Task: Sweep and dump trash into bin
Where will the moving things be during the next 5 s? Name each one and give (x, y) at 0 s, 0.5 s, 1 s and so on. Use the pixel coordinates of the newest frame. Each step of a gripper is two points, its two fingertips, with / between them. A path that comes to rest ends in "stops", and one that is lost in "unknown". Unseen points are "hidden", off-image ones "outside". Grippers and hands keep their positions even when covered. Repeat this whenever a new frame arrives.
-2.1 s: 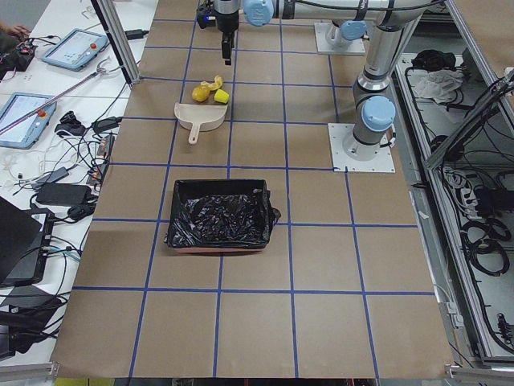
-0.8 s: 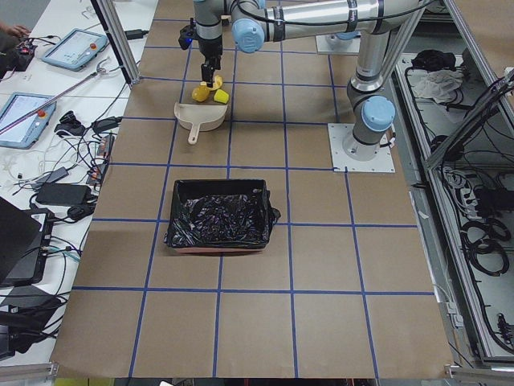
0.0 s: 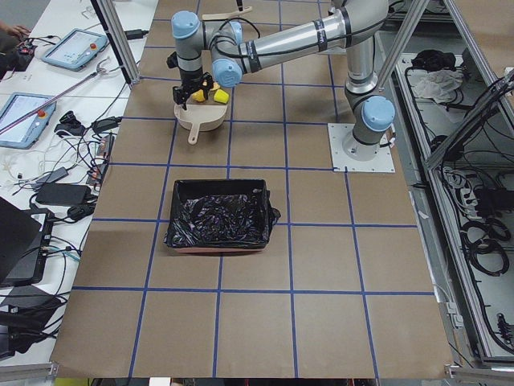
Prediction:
hand brush with black bristles: (221, 18) (221, 18) (221, 18) (221, 18) (221, 17) (221, 16) (222, 14) (223, 17) (224, 21) (226, 33) (227, 49)
robot's left gripper: (186, 109)/(206, 100) (179, 119)/(200, 114) (175, 125)/(196, 123) (187, 125)/(207, 123) (190, 132)/(209, 129) (194, 131)/(214, 128) (195, 129)/(214, 125) (196, 128)/(214, 125) (200, 128)/(211, 126) stops
robot's right gripper: (241, 14)/(239, 4) (243, 17)/(241, 8) (245, 19)/(244, 11) (247, 19)/(246, 14) (247, 20)/(246, 15) (247, 19)/(246, 16) (247, 17)/(246, 13) (250, 14)/(250, 10) (253, 20)/(253, 16) (255, 36)/(255, 31) (256, 56)/(256, 51)

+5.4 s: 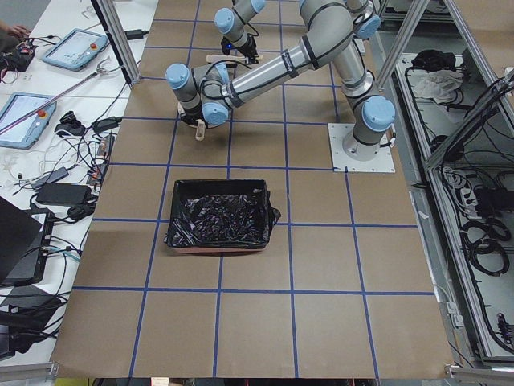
hand brush with black bristles: (227, 61) (226, 66) (224, 71) (223, 76) (224, 79) (224, 83) (225, 87) (228, 89) (231, 92) (233, 93) (230, 84)
robot's right gripper: (257, 66)/(257, 60) (256, 71)/(257, 66) (256, 76)/(257, 71) (254, 81)/(255, 76) (253, 87)/(254, 82) (252, 91)/(253, 86) (250, 94)/(251, 89) (250, 97)/(251, 92) (254, 102)/(255, 98) (258, 106)/(258, 102) (261, 108)/(261, 103)

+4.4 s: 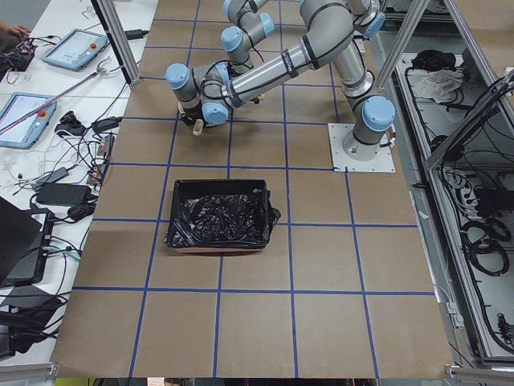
hand brush with black bristles: (234, 94) (230, 85) (227, 77) (218, 69) (204, 64) (200, 65) (198, 68) (202, 72) (206, 75) (209, 79) (212, 83)
robot's right gripper: (257, 105)/(258, 101) (260, 108)/(261, 104) (262, 97)/(263, 93) (249, 77)/(249, 73) (235, 62)/(234, 58) (223, 63)/(222, 59) (222, 65)/(221, 61) (227, 70)/(225, 66) (232, 77)/(230, 73) (236, 84)/(234, 79) (239, 91)/(238, 87)

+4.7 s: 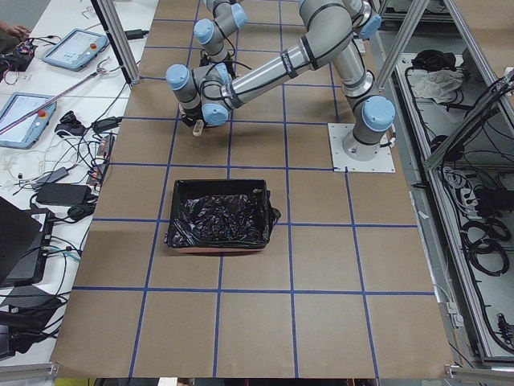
beige dustpan: (202, 112) (202, 112) (202, 112) (202, 112) (200, 112) (198, 111) (195, 110) (189, 110) (186, 121) (188, 142) (203, 180)
hand brush with black bristles: (210, 81) (212, 85) (214, 88) (213, 86) (211, 72) (213, 50) (215, 28) (217, 16) stops
orange-yellow toy potato: hidden hidden hidden hidden hidden hidden hidden (169, 105) (170, 117) (174, 138) (187, 175)
robot's left gripper: (203, 128)/(206, 127) (203, 128)/(206, 127) (203, 128)/(206, 127) (203, 128)/(206, 127) (202, 127)/(205, 126) (202, 126)/(204, 125) (199, 126)/(201, 125) (194, 126)/(196, 126) (192, 131)/(194, 130) (202, 155)/(204, 154) (216, 195)/(219, 194)
robot's right gripper: (237, 86)/(236, 82) (241, 95)/(240, 91) (245, 102)/(244, 97) (244, 101)/(244, 97) (240, 85)/(240, 81) (236, 61)/(237, 57) (241, 30)/(241, 27) (243, 17)/(244, 14) stops

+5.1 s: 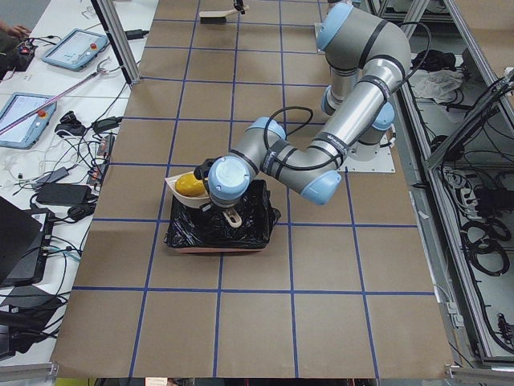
beige dustpan: (207, 191) (218, 209) (226, 221) (225, 222) (223, 220) (219, 218) (213, 216) (208, 214) (208, 199) (208, 178) (198, 135)
orange-yellow toy potato: (190, 185) (201, 199) (209, 209) hidden (236, 203) (236, 202) (235, 200) stops
yellow sponge: hidden hidden (248, 213) (243, 216) (242, 215) hidden hidden hidden hidden (217, 217) (217, 217)
pale toy croissant: hidden hidden (243, 208) (240, 211) (238, 211) (237, 209) (235, 209) (233, 208) stops
robot's left gripper: (221, 206)/(224, 204) (235, 233)/(237, 232) (229, 238)/(232, 237) (220, 237)/(222, 237) (216, 233)/(219, 233) (218, 233)/(221, 233) (212, 229)/(215, 229) (203, 224)/(206, 224) (203, 213)/(206, 213) (208, 192)/(211, 191) (201, 148)/(204, 148)
robot's right gripper: (243, 17)/(243, 14) (245, 16)/(245, 13) (246, 18)/(246, 14) (244, 18)/(244, 15) (244, 19)/(244, 16) (244, 20)/(244, 16) (244, 20)/(244, 16) (244, 21)/(244, 13) (240, 12)/(239, 1) outside outside

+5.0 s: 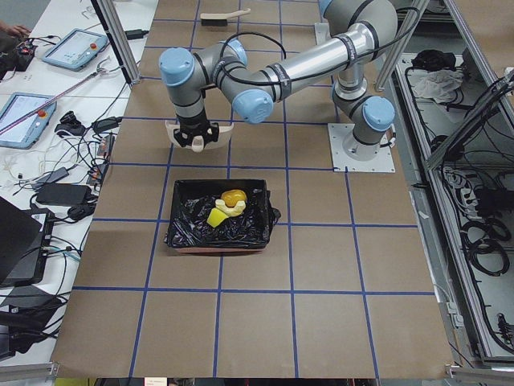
beige dustpan: (198, 135) (200, 111) (203, 98) (207, 104) (208, 108) (208, 111) (208, 113) (207, 115) stops
robot's left gripper: (201, 149)/(204, 149) (200, 117)/(202, 116) (202, 110)/(204, 110) (204, 118)/(206, 117) (203, 124)/(205, 123) (203, 126)/(205, 126) (203, 128)/(205, 128) (203, 129)/(205, 129) stops

